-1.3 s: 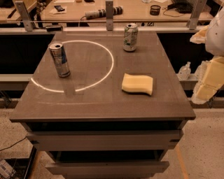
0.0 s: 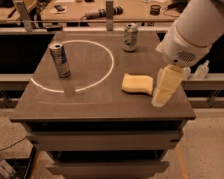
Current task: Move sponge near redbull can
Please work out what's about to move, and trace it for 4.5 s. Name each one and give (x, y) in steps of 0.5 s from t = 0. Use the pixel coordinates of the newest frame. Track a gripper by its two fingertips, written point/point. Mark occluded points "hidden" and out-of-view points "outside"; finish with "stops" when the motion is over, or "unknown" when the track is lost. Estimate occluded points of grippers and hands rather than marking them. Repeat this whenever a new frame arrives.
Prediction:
yellow sponge: (138, 84) (138, 84) (138, 84) (138, 84) (138, 84) (136, 83) (131, 80) (126, 76) (112, 72) (94, 67)
robot gripper: (157, 104)/(157, 89) (148, 103)/(148, 87) (138, 101)/(138, 85) (132, 100)/(133, 83) (133, 100)/(134, 82) (131, 97)/(132, 79) (126, 90)/(127, 75) (120, 83)/(121, 71) (106, 77)/(107, 66) (87, 71)/(89, 61)

